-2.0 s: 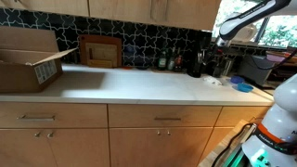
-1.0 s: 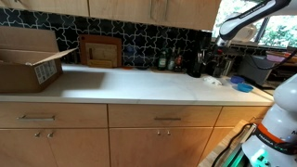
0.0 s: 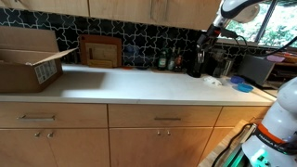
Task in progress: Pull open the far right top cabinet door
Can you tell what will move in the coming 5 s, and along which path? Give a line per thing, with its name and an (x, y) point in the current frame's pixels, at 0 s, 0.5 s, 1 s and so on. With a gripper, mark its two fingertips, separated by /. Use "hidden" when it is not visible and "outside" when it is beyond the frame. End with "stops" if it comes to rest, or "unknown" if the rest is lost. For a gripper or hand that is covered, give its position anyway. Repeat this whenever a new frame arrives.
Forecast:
light wooden cabinet door with bar handle: (187, 13) (187, 13) (187, 13) (187, 13) (187, 13) (187, 13) (187, 13) (187, 13) (189, 14) (192, 14) (197, 14)
gripper: (205, 52)/(197, 51) (197, 35)/(191, 33) (183, 18)/(177, 15) (178, 16)/(172, 13) (172, 13)/(165, 9) (168, 13)/(161, 10) (166, 16)/(160, 14) (165, 14)/(163, 13) (166, 14)/(164, 13) (175, 14)/(173, 13) (188, 16)/(187, 16)

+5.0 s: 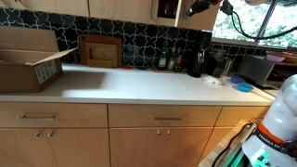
gripper: (188, 16)/(187, 16) (206, 33)/(202, 33) (212, 45)/(209, 44) (206, 25)/(198, 25) (204, 23)/(196, 23) (213, 20)/(203, 24) outside/(202, 4) outside outside outside/(175, 4) outside/(176, 8)

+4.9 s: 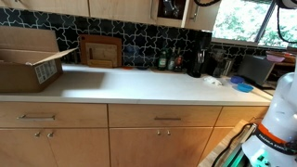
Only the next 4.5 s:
light wooden cabinet door with bar handle: (200, 14) (200, 14) (200, 14) (203, 14) (215, 15) (231, 16) (246, 17) (253, 18) stops
gripper: outside/(175, 8) outside/(175, 9) outside/(178, 13) (193, 0)/(187, 18) outside/(210, 19) (235, 13)/(228, 31) (254, 24)/(244, 42) (247, 21)/(233, 39) (226, 24)/(209, 36) (207, 26)/(190, 34)

